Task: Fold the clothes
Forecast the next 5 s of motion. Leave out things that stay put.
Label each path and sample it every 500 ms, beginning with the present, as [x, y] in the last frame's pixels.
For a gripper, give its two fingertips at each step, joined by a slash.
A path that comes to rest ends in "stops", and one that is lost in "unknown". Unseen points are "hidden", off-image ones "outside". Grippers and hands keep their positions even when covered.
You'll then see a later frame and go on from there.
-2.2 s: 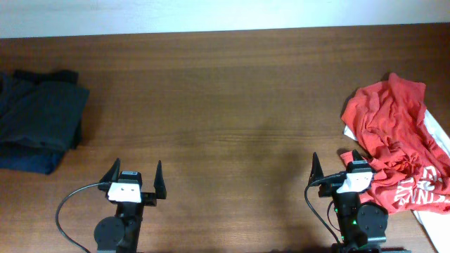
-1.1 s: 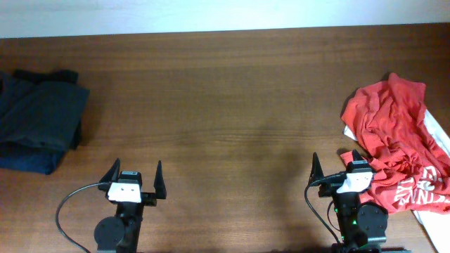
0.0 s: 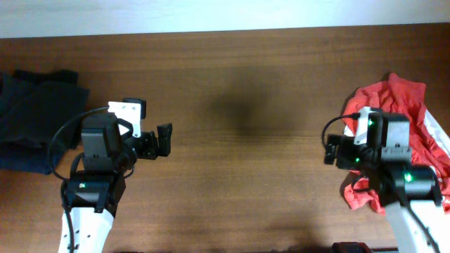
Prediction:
red soccer T-shirt: [399, 146] [399, 146] [381, 136] [355, 142] [328, 153] [235, 109] [211, 95] [208, 98] stops
white T-shirt: [420, 169] [420, 169] [417, 164] [408, 162] [399, 162] [390, 157] stops
robot's left gripper: [134, 123]/[170, 126] [137, 126]/[171, 129] [138, 130]/[170, 133] [136, 130]/[172, 133] [202, 140]/[227, 147] [143, 44]/[147, 44] [174, 139]/[204, 134] [188, 157]/[199, 154] [151, 180]/[174, 169] [170, 180]/[170, 180] [211, 164]/[212, 163]
robot's right gripper: [331, 143]/[370, 147] [355, 171]/[376, 180] [355, 106]/[355, 106] [266, 121]/[299, 107] [325, 125]/[366, 128] [336, 126]/[379, 128] stops

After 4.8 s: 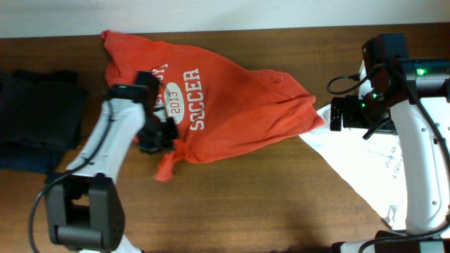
red soccer T-shirt: [205, 100] [205, 100] [205, 99] [205, 99] [205, 99] [205, 99] [204, 101] [202, 104] [199, 106] stops
white T-shirt: [388, 156] [388, 156] [388, 156] [388, 156] [388, 156] [388, 156] [392, 158] [399, 161] [405, 164] [409, 166] [418, 170]
robot's left gripper: [171, 151]/[174, 150] [157, 158]/[160, 157] [150, 166]/[160, 158] [175, 137]/[184, 130] [171, 141]/[181, 137] [182, 141]/[182, 141] [132, 155]/[132, 155] [98, 162]/[98, 162] stops
robot's right gripper: [336, 124]/[378, 127] [336, 124]/[378, 127] [336, 122]/[378, 126] [336, 124]/[378, 127] [336, 124]/[378, 127] [336, 124]/[378, 127] [336, 124]/[378, 127] [318, 140]/[327, 141] [339, 140]/[340, 140] [390, 128]/[394, 132] [363, 136]/[365, 138]

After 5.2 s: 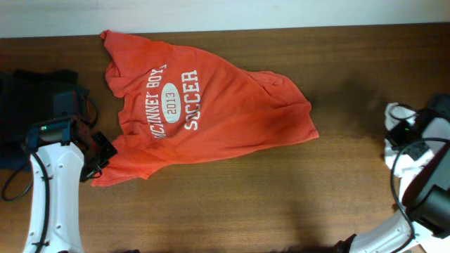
red soccer T-shirt: [198, 108] [198, 108] [198, 108] [202, 100] [211, 91] [232, 98] [225, 36] [238, 61] [248, 115] [248, 119] [250, 112]
robot's left gripper: [100, 165]/[100, 165] [100, 166]/[100, 166] [100, 166]/[100, 166] [100, 166]/[100, 166] [94, 76]/[94, 76] [39, 34]/[39, 34] outside [142, 84]/[142, 84] [140, 168]/[140, 168] [125, 136]/[125, 136] [146, 103]/[146, 103]
robot's right gripper: [398, 145]/[398, 145] [326, 135]/[345, 147] [300, 129]/[319, 138] [306, 137]/[306, 137] [376, 86]/[376, 86] [441, 54]/[441, 54] outside [371, 101]/[372, 101] [372, 176]/[372, 176] [377, 154]/[378, 154] [366, 132]/[369, 134]

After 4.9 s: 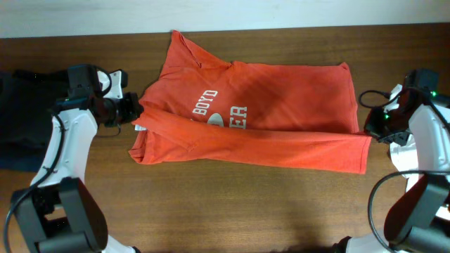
robot's left gripper: [143, 108]/[143, 108] [148, 97]/[161, 95] [154, 118]/[166, 115] [212, 120]/[220, 123] [263, 145]/[270, 152] [271, 120]/[281, 129] [257, 135]/[262, 143] [274, 161]/[275, 162] [285, 161]/[285, 161] [275, 148]/[275, 148] [267, 120]/[267, 120]
robot's right gripper: [369, 133]/[371, 134] [358, 129]/[362, 131] [354, 116]/[365, 121] [344, 164]/[345, 164] [344, 165]/[344, 165] [343, 168]/[344, 168] stops

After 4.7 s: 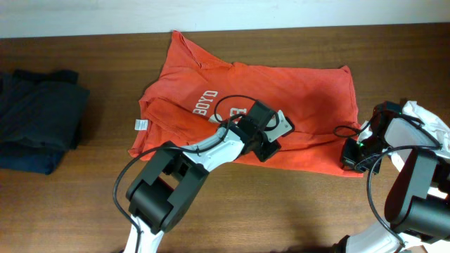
red soccer T-shirt: [250, 114] [250, 112] [250, 111] [246, 126] [243, 139] [243, 139] [243, 139] [243, 139] [243, 139] [247, 140] [250, 149]
robot's left gripper: [276, 145]/[276, 146] [249, 108]/[249, 108] [172, 130]/[172, 130] [153, 153]/[153, 153] [148, 187]/[148, 187] [128, 97]/[150, 95] [145, 77]/[162, 76] [167, 84]/[167, 84] [170, 88]/[170, 88] [170, 88]/[170, 88] [162, 86]/[162, 86]
robot's right gripper: [343, 169]/[343, 169] [342, 169]/[344, 170] [342, 168]/[344, 169] [352, 176]/[355, 177] [357, 193]/[362, 196] [348, 116]/[373, 124] [327, 92]/[357, 95] [329, 68]/[355, 70] [317, 74]/[334, 76] [340, 80]/[340, 81] [350, 107]/[350, 107]

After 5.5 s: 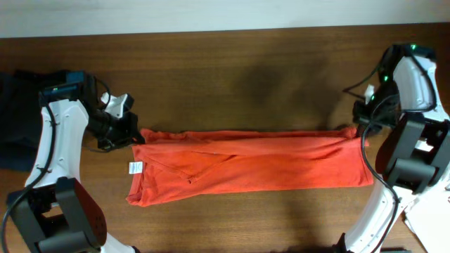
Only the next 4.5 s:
robot's left gripper: [144, 141]/[144, 141] [137, 171]/[142, 169] [134, 160]/[145, 156] [133, 154]/[145, 151] [133, 154]/[145, 151] [133, 154]/[145, 151] [133, 154]/[144, 151] [133, 154]/[144, 151] [133, 153]/[144, 150] [130, 149]/[145, 145]
robot's right gripper: [356, 142]/[356, 142] [358, 167]/[371, 171] [350, 158]/[373, 166] [346, 168]/[365, 173] [355, 156]/[370, 159] [347, 163]/[369, 169] [347, 170]/[368, 177] [351, 178]/[356, 181] [368, 103]/[371, 104] [354, 141]/[362, 146]

